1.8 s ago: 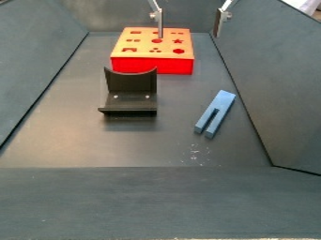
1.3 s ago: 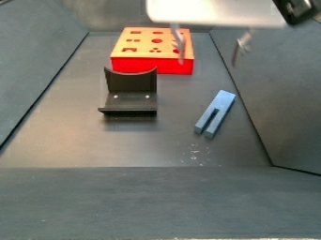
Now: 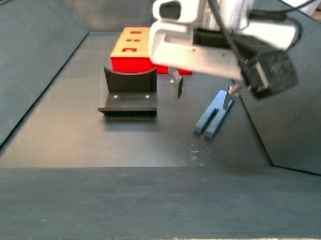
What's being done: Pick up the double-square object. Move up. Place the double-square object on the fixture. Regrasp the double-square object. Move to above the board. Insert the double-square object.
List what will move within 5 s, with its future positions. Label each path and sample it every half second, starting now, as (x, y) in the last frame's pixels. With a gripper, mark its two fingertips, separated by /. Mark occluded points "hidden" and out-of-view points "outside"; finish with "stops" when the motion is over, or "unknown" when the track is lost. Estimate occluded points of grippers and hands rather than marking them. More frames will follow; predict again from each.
blue double-square object: (216, 113) (216, 113) (216, 113) (216, 113) (216, 113) (216, 113) (213, 113) (214, 113) (213, 109) (217, 96) (219, 83)
gripper: (181, 98)/(221, 107) (188, 109)/(228, 119) (196, 114)/(234, 125) (197, 117)/(236, 128) (189, 117)/(226, 129) (189, 119)/(225, 131) (200, 121)/(216, 127) (201, 121)/(217, 126) (199, 118)/(215, 123) (203, 104)/(220, 110) (204, 91)/(223, 97)

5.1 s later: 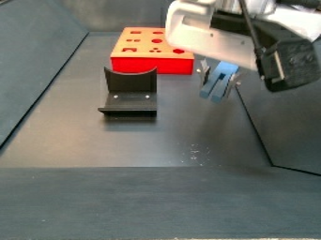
blue double-square object: (220, 81) (225, 64) (232, 39) (210, 30) (184, 27) (165, 24) (152, 20) (143, 19) (134, 20) (132, 40) (132, 66)
gripper: (205, 88)/(223, 94) (208, 71)/(228, 77) (214, 48)/(236, 54) (194, 39)/(216, 42) (171, 37)/(191, 38) (154, 35)/(173, 36) (140, 33)/(161, 33) (131, 31)/(152, 31) (120, 30)/(141, 30) (122, 60)/(141, 60) (123, 86)/(139, 85)

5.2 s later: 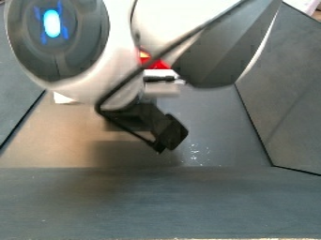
gripper: (122, 94)/(138, 93) (111, 94)/(146, 94) (106, 72)/(145, 71) (100, 44)/(142, 42) (99, 0)/outside outside outside outside outside outside (106, 4)/(149, 1)

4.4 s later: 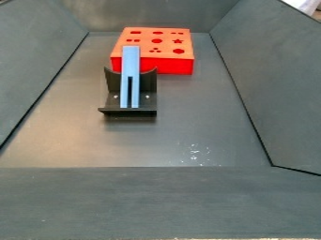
blue double-square object: (130, 76) (130, 76) (130, 76) (130, 76) (130, 76) (124, 53) (118, 24) (113, 2) hidden hidden hidden
gripper: outside outside (110, 31)/(148, 29) (112, 57)/(148, 55) (123, 68)/(139, 67) (118, 47)/(135, 47) (111, 15)/(131, 16) outside outside outside outside

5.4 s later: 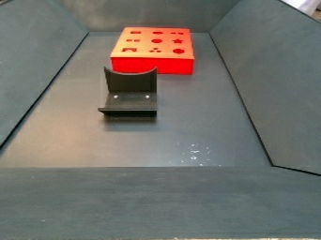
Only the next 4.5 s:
blue double-square object: hidden hidden hidden hidden (140, 1) (134, 1) (126, 3) (124, 11) (129, 14) (128, 15)
gripper: outside outside outside outside outside outside outside outside outside (119, 2)/(132, 3)

